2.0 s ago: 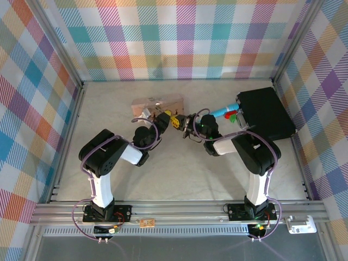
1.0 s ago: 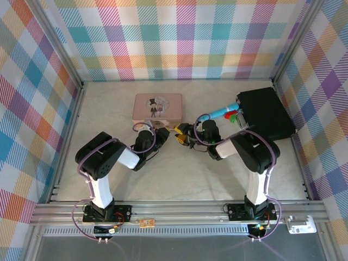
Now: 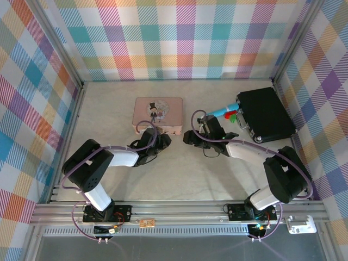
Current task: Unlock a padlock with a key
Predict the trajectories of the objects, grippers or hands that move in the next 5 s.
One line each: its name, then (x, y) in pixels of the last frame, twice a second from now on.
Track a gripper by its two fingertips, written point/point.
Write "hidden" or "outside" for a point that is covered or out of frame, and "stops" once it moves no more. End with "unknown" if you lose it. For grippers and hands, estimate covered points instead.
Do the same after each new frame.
robot's left gripper: (162, 140)/(168, 136) (134, 132)/(143, 124) (129, 138)/(138, 130) (131, 138)/(139, 130) (140, 135)/(146, 130) (157, 130)/(159, 128) (160, 128)/(162, 126) (162, 127)/(162, 127) (160, 129)/(161, 128) (160, 128)/(160, 128) (156, 130)/(156, 130)
robot's right gripper: (186, 137)/(194, 138) (165, 138)/(175, 135) (161, 141)/(169, 135) (166, 138)/(168, 136) (167, 137)/(168, 137) (165, 138)/(165, 137) (165, 138)/(166, 138) (165, 138)/(166, 138) (165, 137)/(165, 137) (165, 137)/(166, 137) (171, 129)/(176, 129)

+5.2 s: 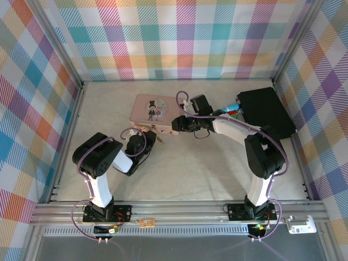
brass padlock: (156, 132) (150, 135) (146, 134) hidden hidden (162, 145) (178, 154) (181, 154) (188, 156) stops
small metal key: (162, 141) (155, 140) (151, 138) hidden hidden hidden hidden (179, 159) (184, 163) stops
robot's left gripper: (154, 130)/(154, 130) (144, 130)/(144, 130) (140, 129)/(140, 129) (132, 128)/(132, 128) (132, 116)/(132, 116) (155, 132)/(155, 132) (181, 144)/(181, 144) (179, 143)/(187, 143) (159, 125)/(177, 124) (105, 126)/(125, 120) (99, 137)/(118, 132)
robot's right gripper: (172, 126)/(177, 126) (171, 122)/(181, 124) (169, 118)/(180, 121) (171, 118)/(181, 121) (173, 115)/(187, 117) (196, 125)/(214, 124) (213, 130)/(233, 130) (220, 131)/(239, 132) (226, 128)/(245, 130) (229, 125)/(248, 125) (234, 125)/(252, 126)

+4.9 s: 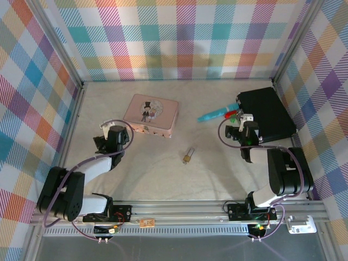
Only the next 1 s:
robot's left gripper: (98, 134)/(117, 129) (105, 133)/(124, 130) (107, 128)/(126, 126)

